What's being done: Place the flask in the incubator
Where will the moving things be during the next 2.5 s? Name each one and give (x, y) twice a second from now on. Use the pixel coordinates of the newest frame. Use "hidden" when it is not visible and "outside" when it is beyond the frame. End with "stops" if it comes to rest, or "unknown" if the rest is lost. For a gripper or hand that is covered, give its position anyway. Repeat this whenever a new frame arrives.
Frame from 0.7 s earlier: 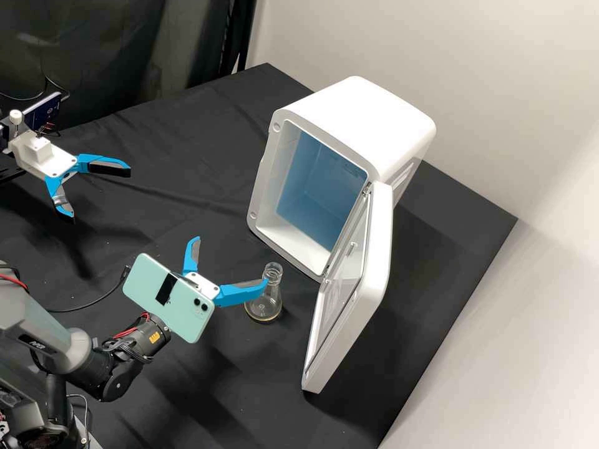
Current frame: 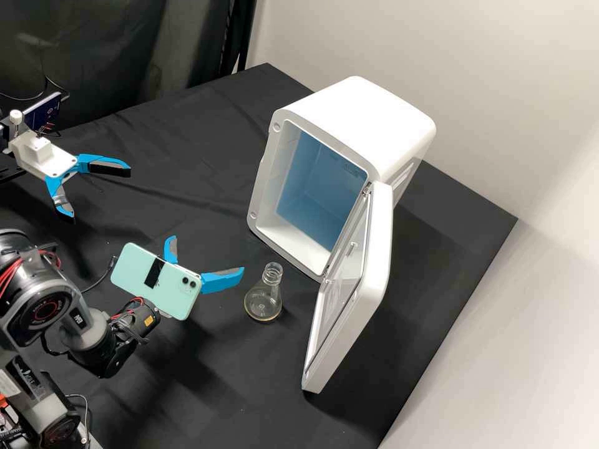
robot's right gripper: (210, 275) (219, 278) (224, 272) (224, 270) (224, 270) (219, 270)

